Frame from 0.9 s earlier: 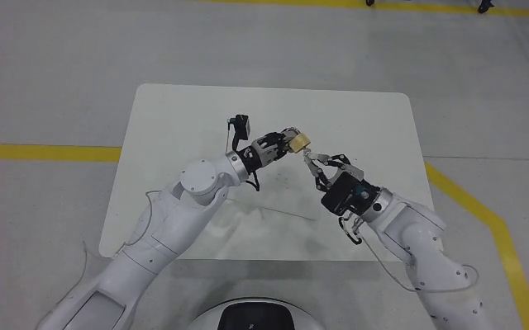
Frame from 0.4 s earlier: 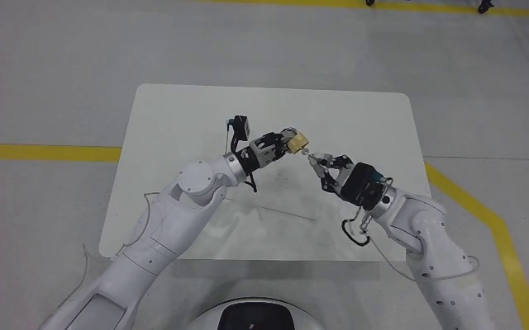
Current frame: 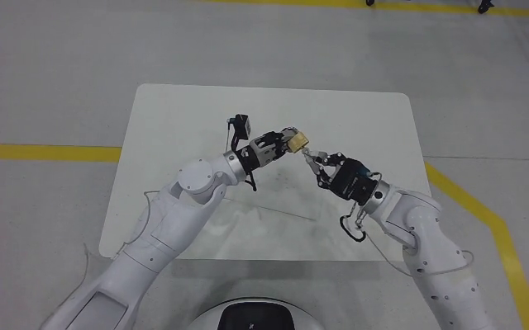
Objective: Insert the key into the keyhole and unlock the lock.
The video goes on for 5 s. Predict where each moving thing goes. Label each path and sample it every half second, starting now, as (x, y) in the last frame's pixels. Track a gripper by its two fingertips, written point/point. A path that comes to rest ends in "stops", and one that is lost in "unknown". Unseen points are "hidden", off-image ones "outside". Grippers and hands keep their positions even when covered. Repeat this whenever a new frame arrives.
brass padlock: (295, 139) (293, 137) (295, 138) (296, 140) (298, 141) (299, 142) (301, 140) (302, 137) (295, 155) (282, 172) (281, 172)
small metal key: (305, 149) (304, 145) (305, 147) (305, 148) (306, 150) (308, 151) (312, 150) (313, 148) (303, 167) (287, 184) (287, 182)
robot's left gripper: (298, 133)/(298, 132) (295, 130)/(295, 130) (298, 133)/(298, 132) (300, 135)/(300, 134) (299, 134)/(299, 134) (301, 135)/(301, 135) (301, 135)/(301, 135) (299, 132)/(299, 132) (290, 140)/(290, 139) (269, 173)/(270, 173) (257, 174)/(285, 153)
robot's right gripper: (304, 155)/(304, 155) (306, 152)/(306, 151) (303, 160)/(316, 142) (308, 150)/(309, 149) (306, 151)/(307, 151) (306, 155)/(306, 155) (312, 153)/(312, 152) (315, 150)/(316, 150) (312, 163)/(338, 135) (312, 167)/(342, 134) (312, 167)/(342, 134)

